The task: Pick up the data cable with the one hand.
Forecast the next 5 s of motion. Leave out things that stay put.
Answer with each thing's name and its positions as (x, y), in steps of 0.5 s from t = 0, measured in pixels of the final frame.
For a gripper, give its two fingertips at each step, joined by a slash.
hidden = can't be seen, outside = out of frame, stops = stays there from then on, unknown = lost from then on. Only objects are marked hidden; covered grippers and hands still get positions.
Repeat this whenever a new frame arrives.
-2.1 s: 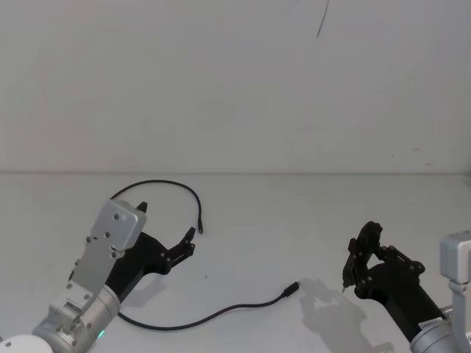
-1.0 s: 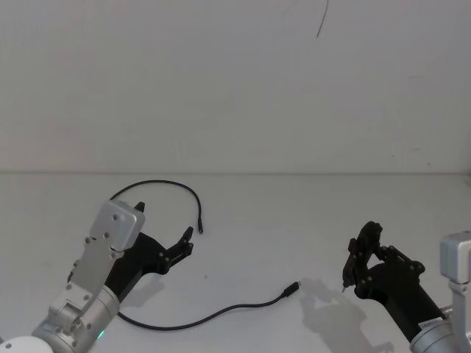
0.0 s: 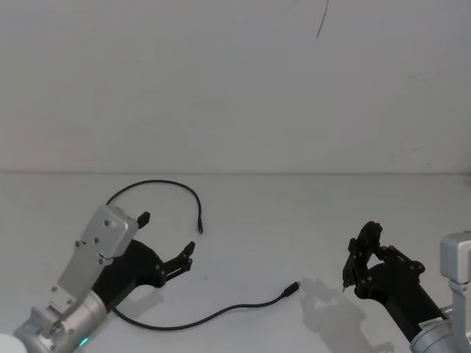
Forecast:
robot's left gripper: (151, 215)/(192, 246) (155, 227)/(188, 265) (181, 241)/(207, 282) (189, 260)/(213, 300) (196, 265)/(219, 305) (202, 263)/(225, 303) (212, 268)/(234, 308) (217, 275)/(239, 316) (215, 277)/(239, 317) (214, 279)/(235, 311) (218, 287)/(229, 301)

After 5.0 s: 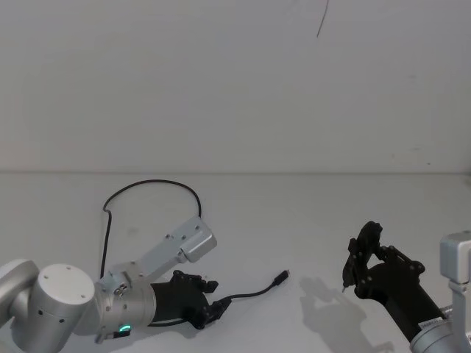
black data cable: (171, 257) (168, 255) (169, 253) (173, 248) (174, 245) stops
black electric screwdriver: (361, 253) (361, 253) (352, 235) (337, 209) (329, 195) (330, 186) (336, 185) (338, 185) (339, 185) (342, 186) (343, 186)
robot's left gripper: (218, 287)/(229, 301) (220, 293)/(222, 296) (223, 287)/(225, 290) (222, 275)/(223, 279) (215, 268)/(217, 272) (212, 267)/(214, 271) stops
robot's right gripper: (355, 244)/(368, 241) (355, 244)/(368, 241) (345, 226)/(358, 222) (328, 197)/(341, 193) (320, 186)/(333, 181) (323, 177)/(337, 172) (329, 176)/(343, 171) (331, 177)/(345, 171) (332, 176)/(346, 171) (335, 177)/(349, 172) (336, 176)/(350, 172)

